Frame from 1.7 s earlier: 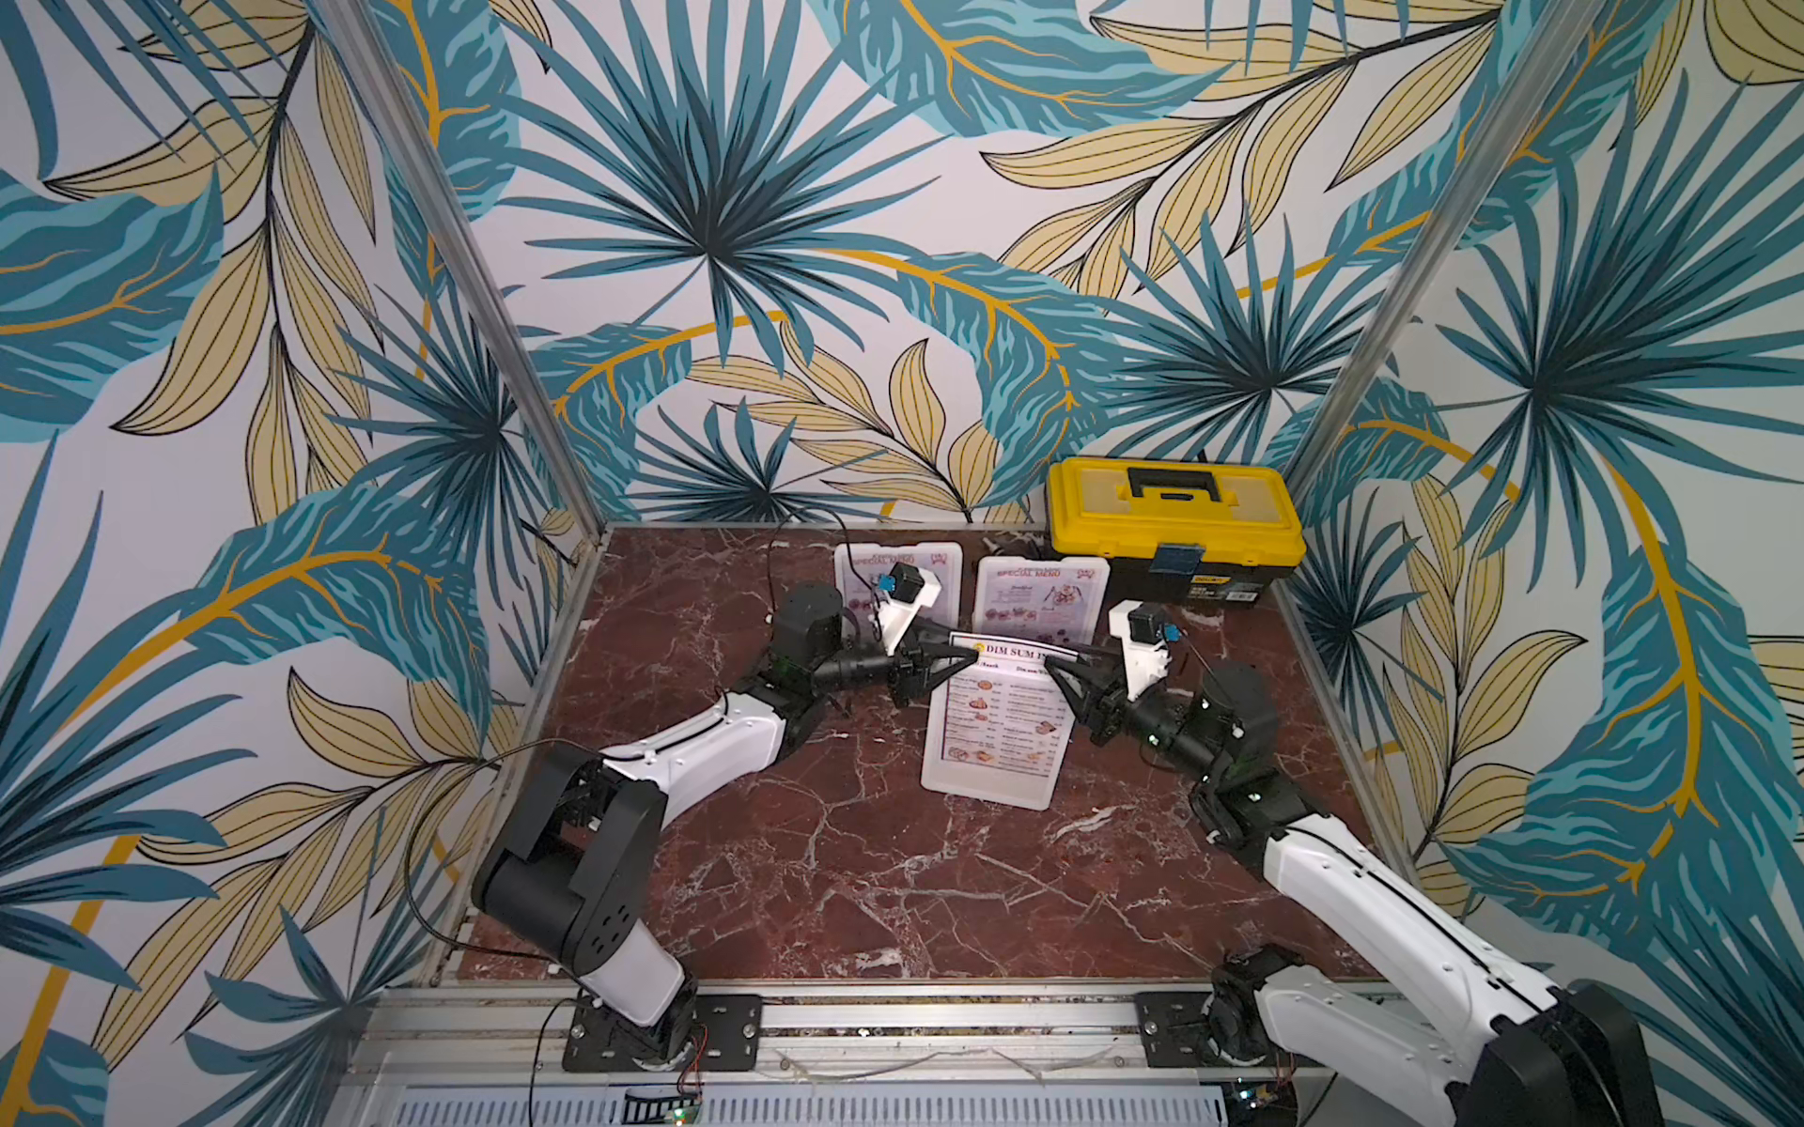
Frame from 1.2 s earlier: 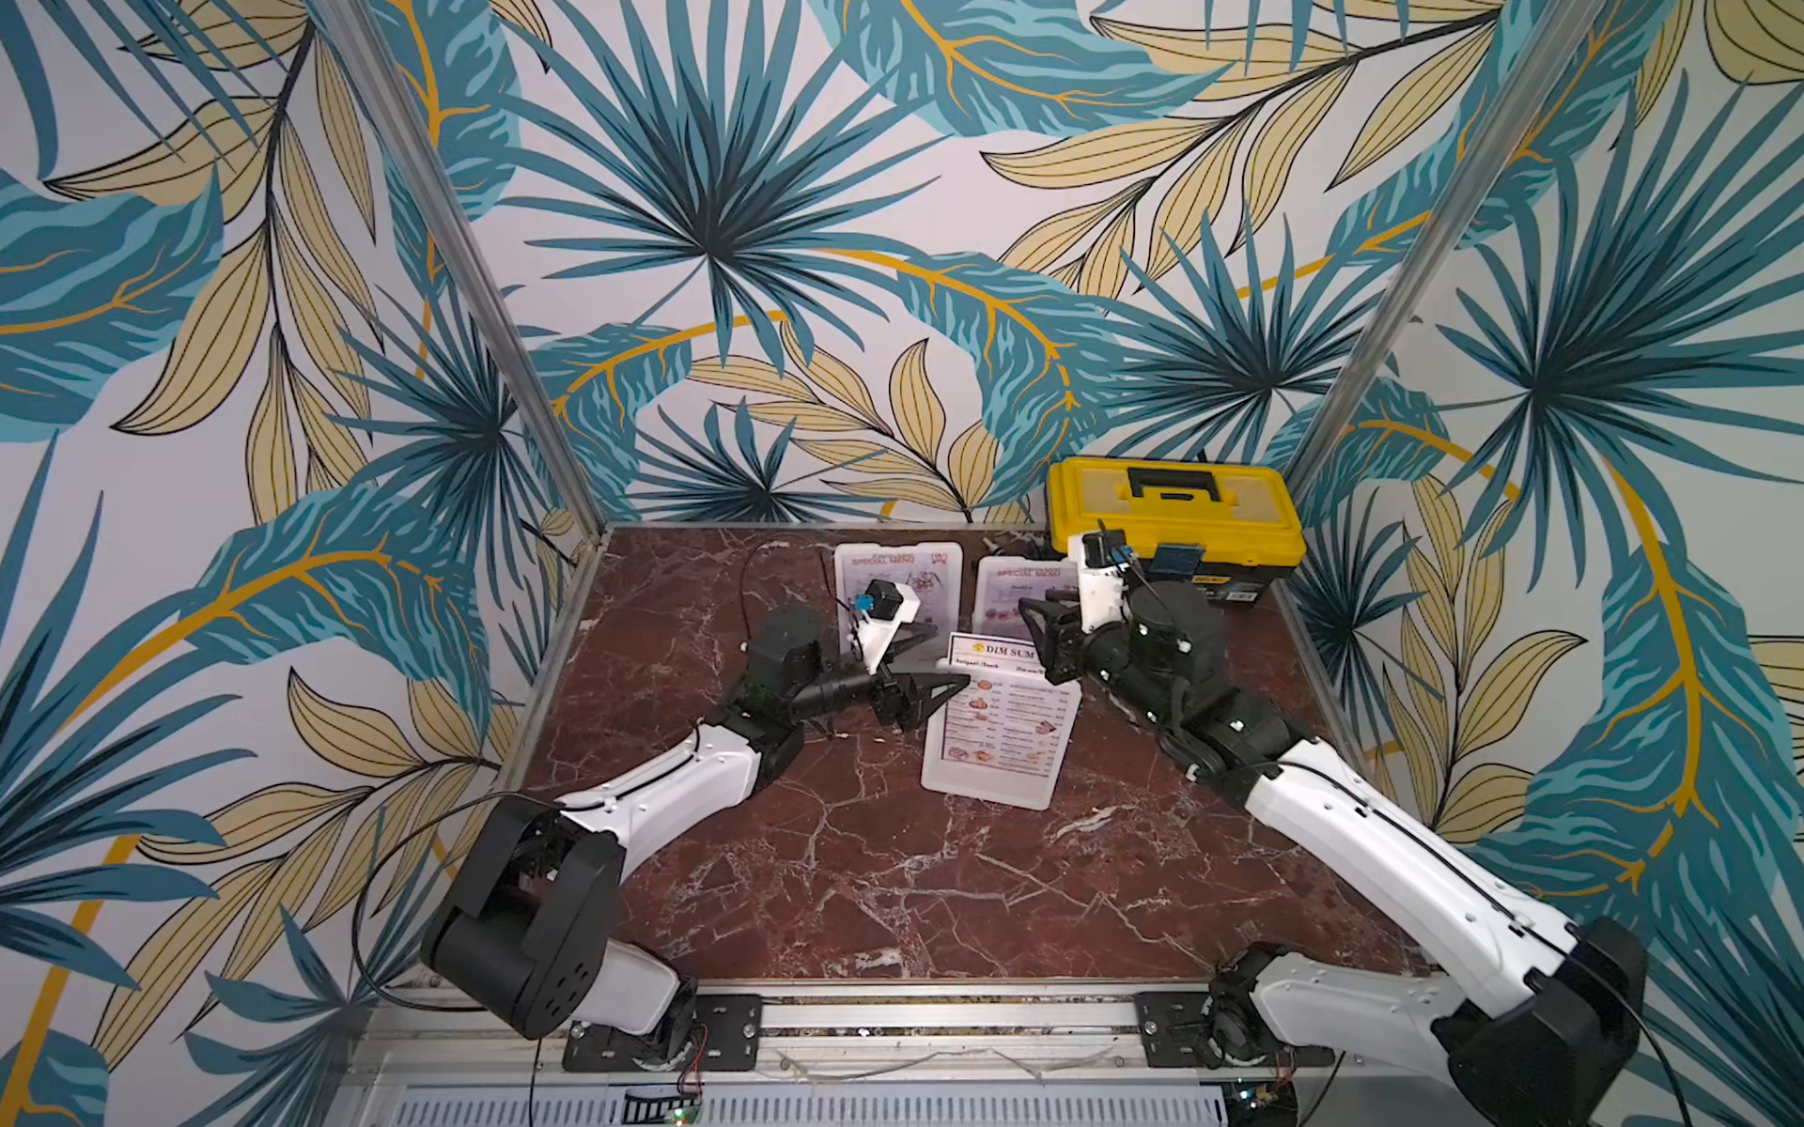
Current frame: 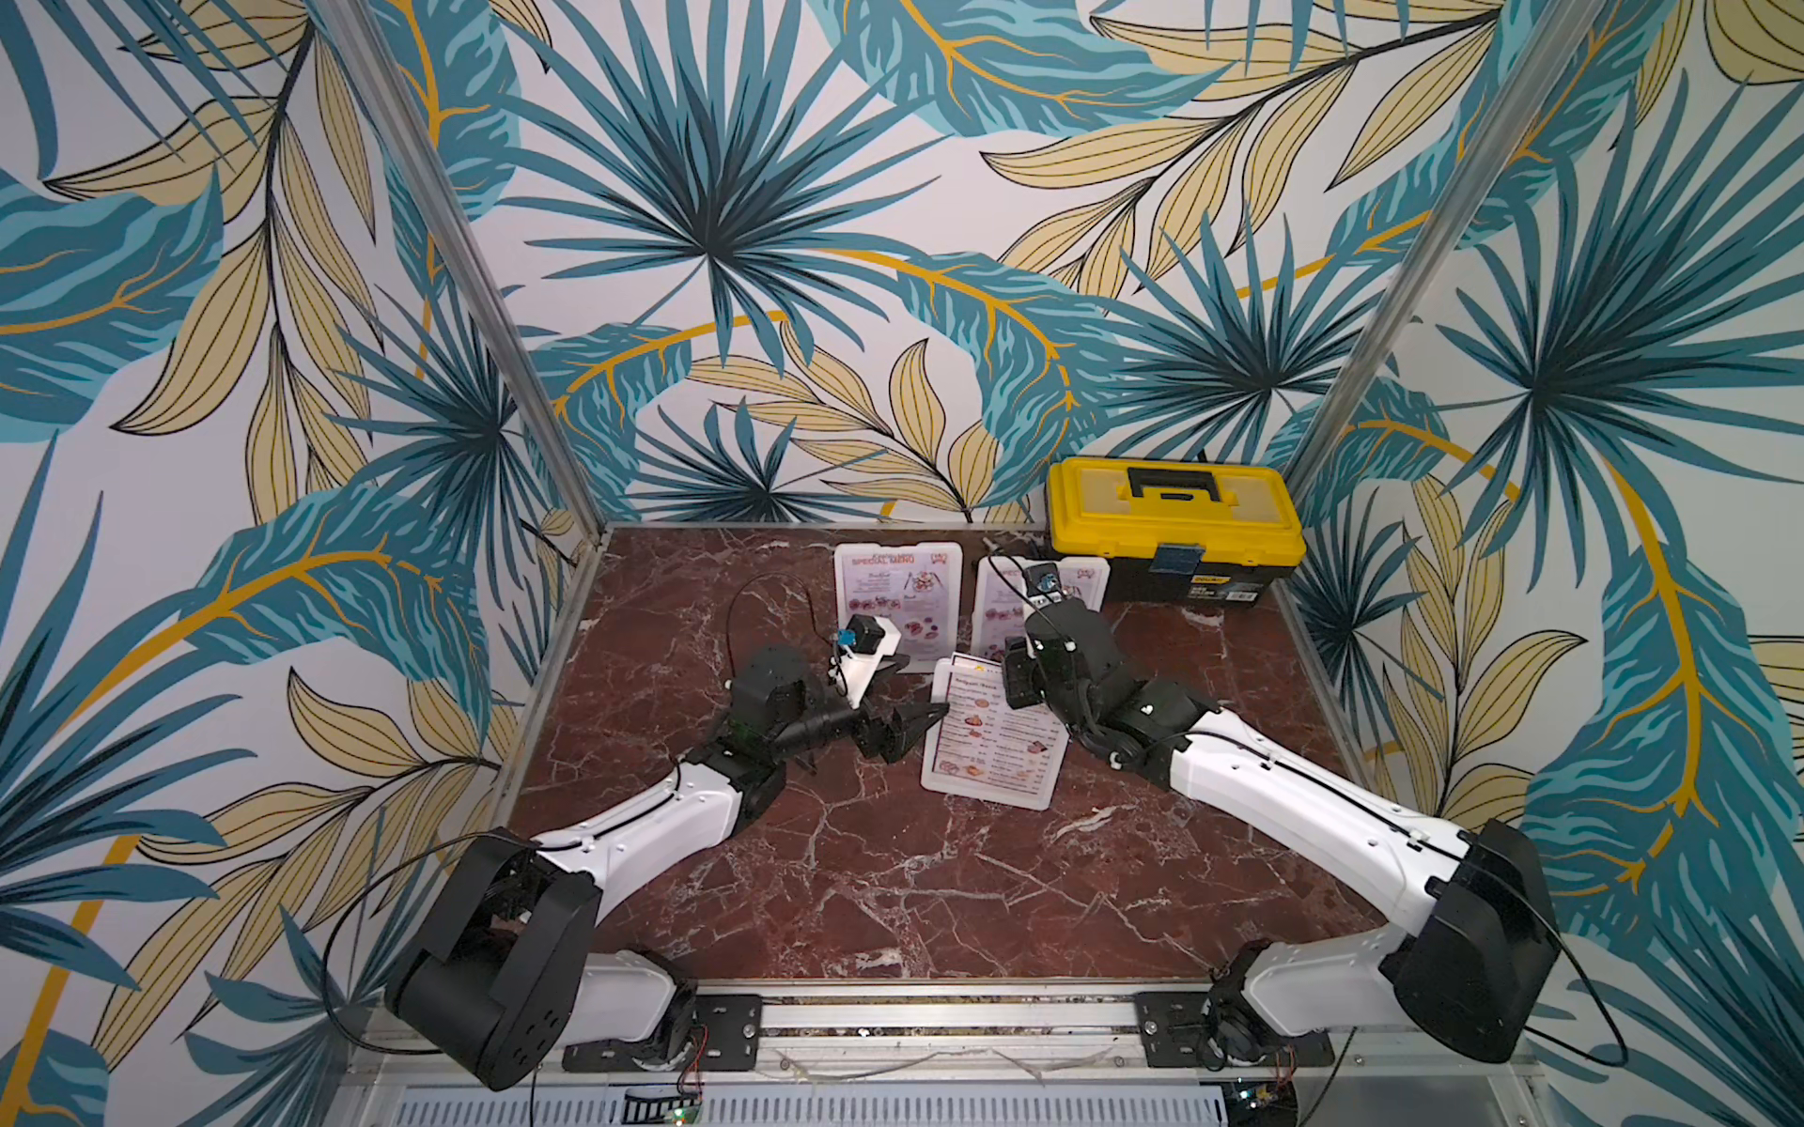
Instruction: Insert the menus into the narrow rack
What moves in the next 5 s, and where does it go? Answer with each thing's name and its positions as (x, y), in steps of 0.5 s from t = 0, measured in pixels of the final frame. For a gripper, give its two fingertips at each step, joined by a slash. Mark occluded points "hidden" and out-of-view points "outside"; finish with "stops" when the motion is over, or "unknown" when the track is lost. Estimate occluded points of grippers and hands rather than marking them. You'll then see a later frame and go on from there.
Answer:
robot's right gripper: (1004, 647)/(1029, 640) (972, 646)/(998, 637) (968, 643)/(997, 632) (948, 628)/(978, 616) (939, 641)/(967, 630) (972, 611)/(995, 604) (972, 644)/(989, 639) (965, 641)/(982, 637) (1035, 644)/(1055, 641) (1035, 650)/(1065, 647) (1057, 718)/(1108, 709)

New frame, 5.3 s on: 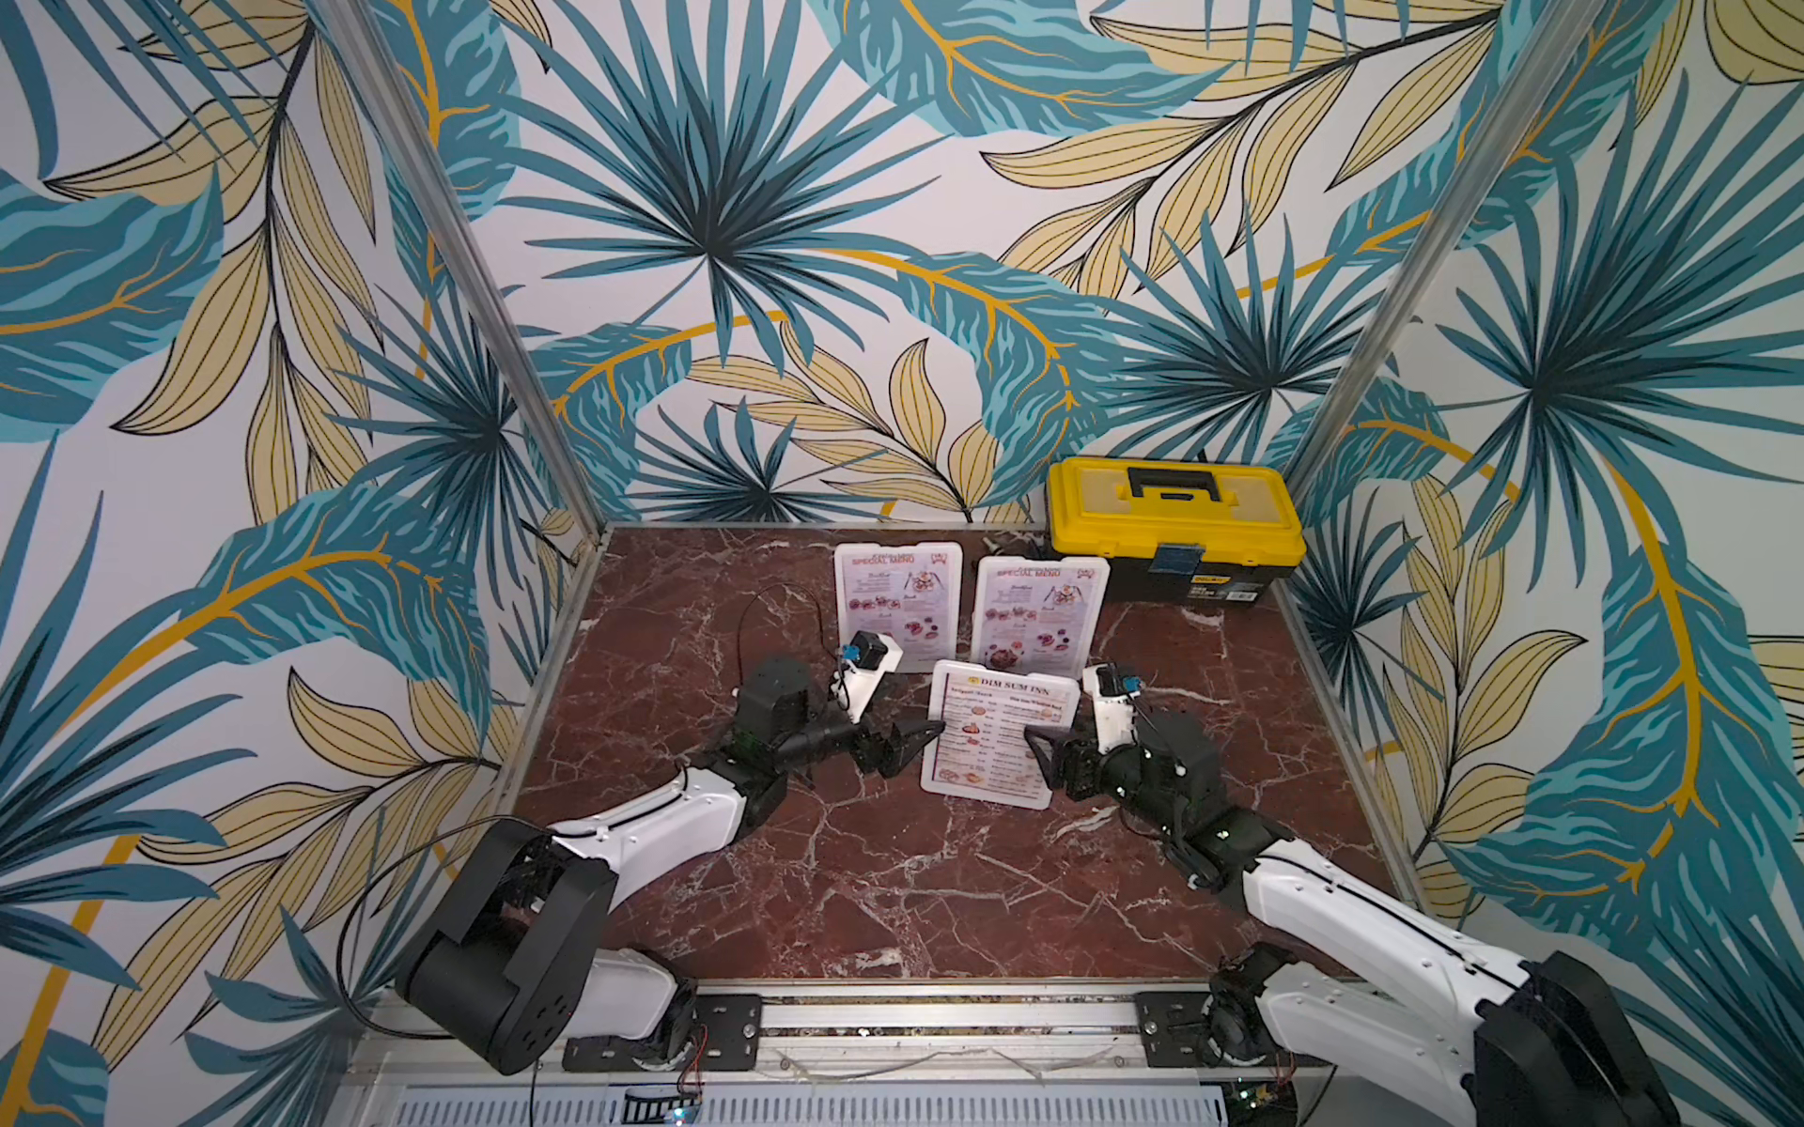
dim sum menu sheet: (998, 733) (964, 738) (858, 707) (771, 677) (759, 667) (760, 666) (761, 665) (757, 650) (758, 623) stops
white-framed menu holder: (998, 735) (964, 738) (858, 709) (771, 679) (759, 668) (760, 668) (761, 668) (757, 653) (758, 626) stops
robot's left gripper: (909, 682)/(943, 727) (864, 684)/(910, 723) (748, 695)/(812, 705) (710, 729)/(777, 718) (719, 743)/(769, 719) (746, 722)/(788, 698) (771, 733)/(811, 708) (769, 715)/(806, 687) (757, 688)/(794, 661) (717, 675)/(770, 644) (621, 691)/(691, 656)
robot's right gripper: (1025, 735)/(1067, 720) (986, 753)/(998, 740) (875, 736)/(877, 731) (799, 677)/(801, 673) (785, 672)/(798, 653) (854, 642)/(877, 615) (944, 676)/(976, 650) (1006, 725)/(1040, 701) (1058, 757)/(1094, 737) (1121, 725)/(1199, 729) (1189, 717)/(1269, 733)

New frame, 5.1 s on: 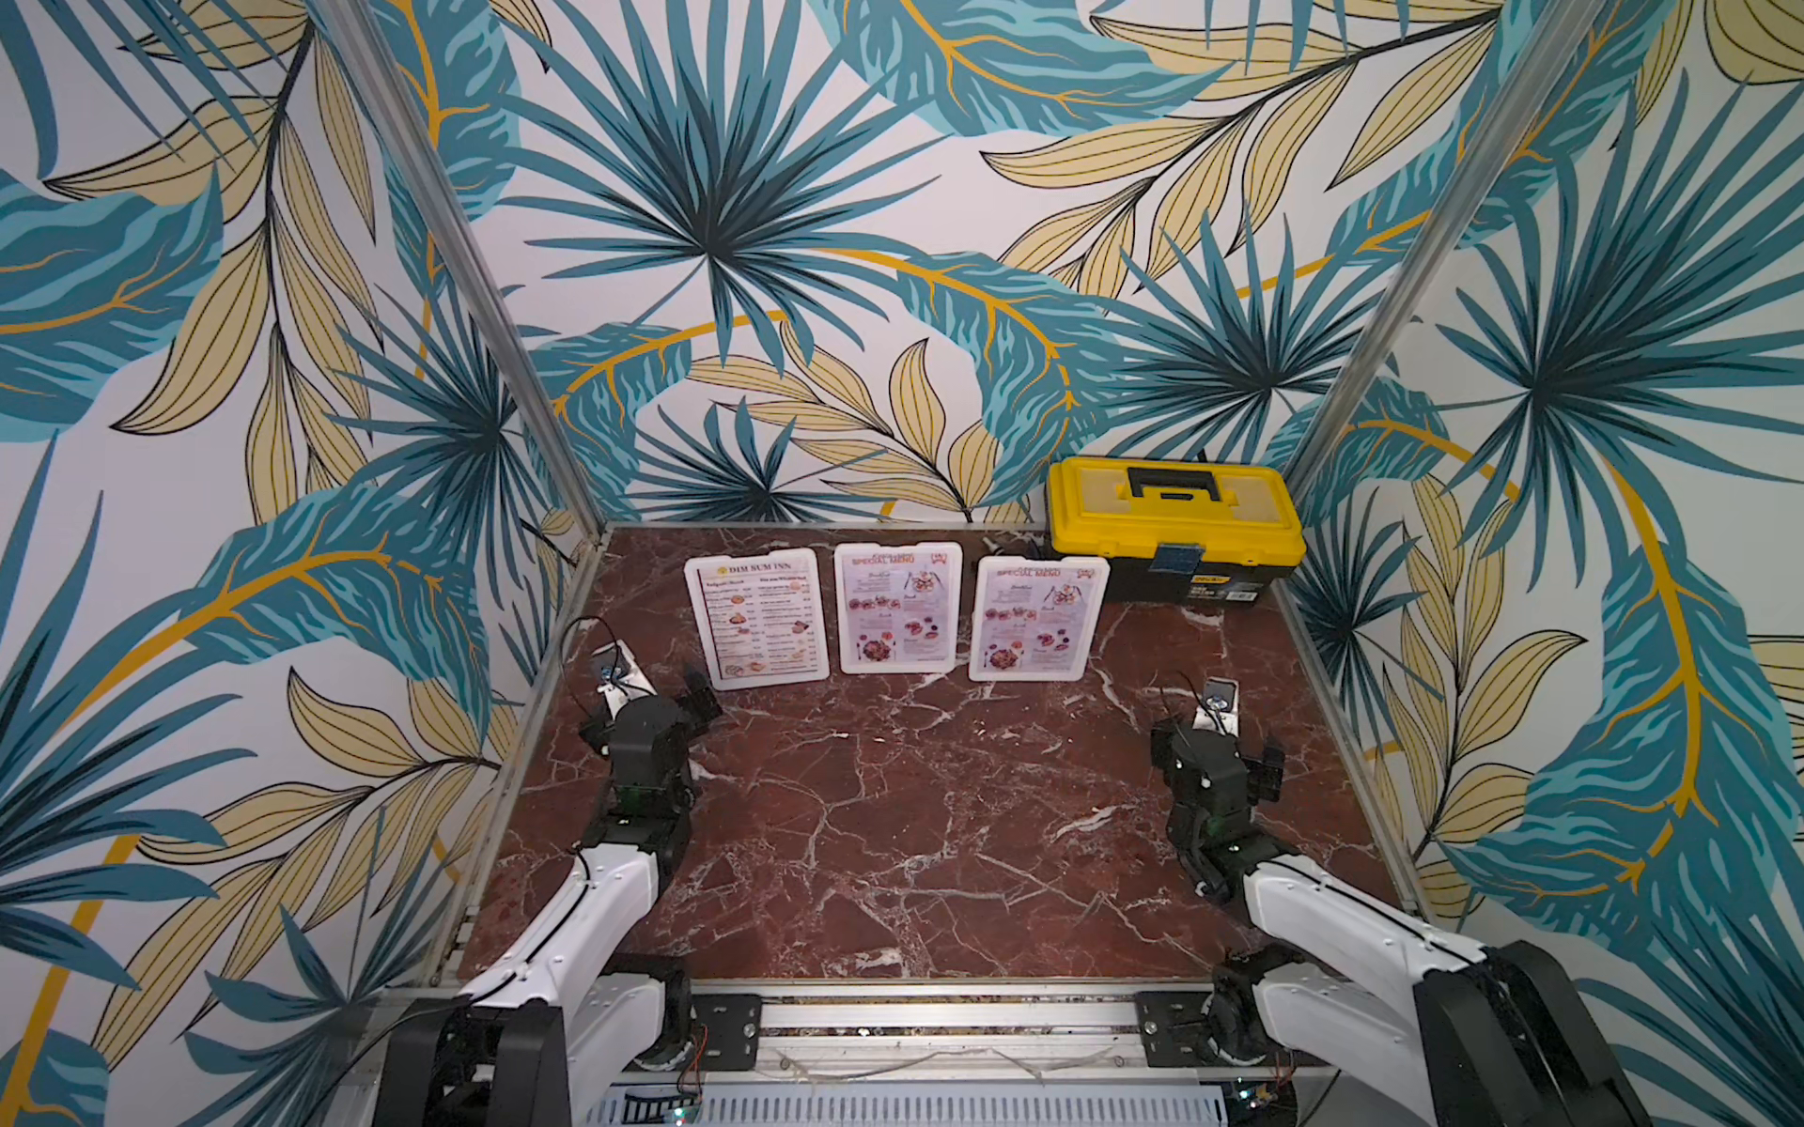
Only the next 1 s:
robot's left gripper: (610, 696)/(683, 663) (644, 692)/(714, 677) (651, 673)/(722, 663)
robot's right gripper: (1184, 718)/(1262, 732) (1159, 676)/(1234, 683) (1161, 669)/(1233, 679)

